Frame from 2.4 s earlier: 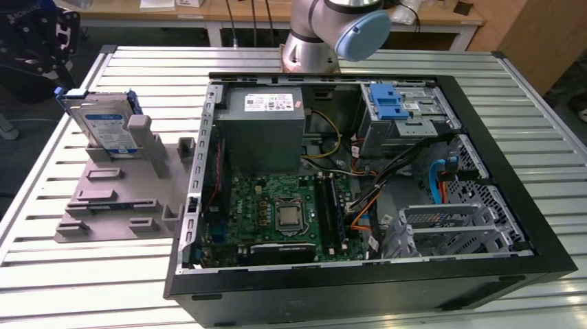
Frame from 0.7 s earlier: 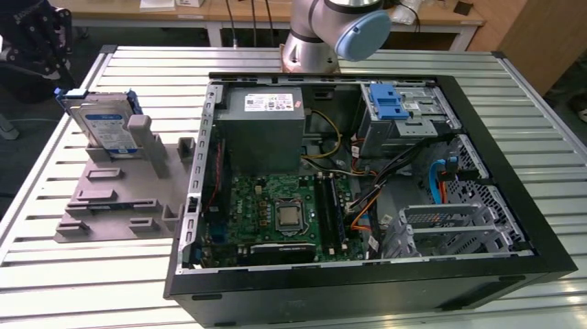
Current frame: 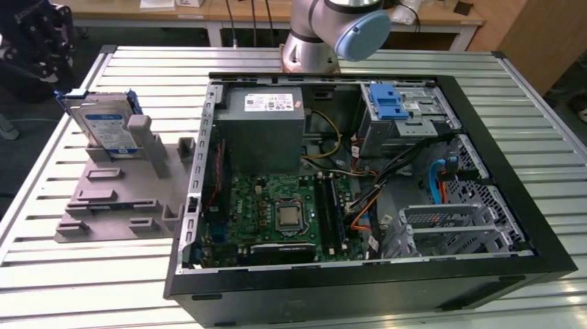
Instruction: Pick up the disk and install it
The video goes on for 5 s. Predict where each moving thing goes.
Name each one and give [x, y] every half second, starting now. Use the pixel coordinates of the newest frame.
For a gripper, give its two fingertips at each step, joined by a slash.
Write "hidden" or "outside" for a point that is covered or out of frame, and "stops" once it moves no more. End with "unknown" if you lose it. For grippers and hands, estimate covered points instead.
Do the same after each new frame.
gripper: [72, 86]/[69, 90] [76, 82]/[67, 94] [79, 79]/[65, 98] [79, 81]/[64, 101] [81, 83]/[66, 103] [81, 83]/[66, 103] [81, 84]/[66, 103] [81, 86]/[67, 105] [82, 87]/[67, 107] [83, 90]/[69, 109] [85, 92]/[71, 112]

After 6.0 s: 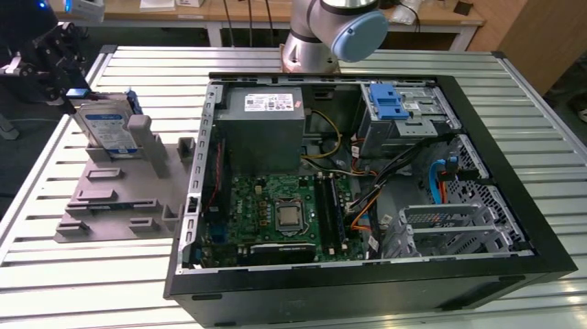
gripper: [86, 94]/[72, 113] [87, 94]/[74, 113] [89, 97]/[75, 116] [90, 99]/[77, 118] [90, 101]/[79, 117] stops

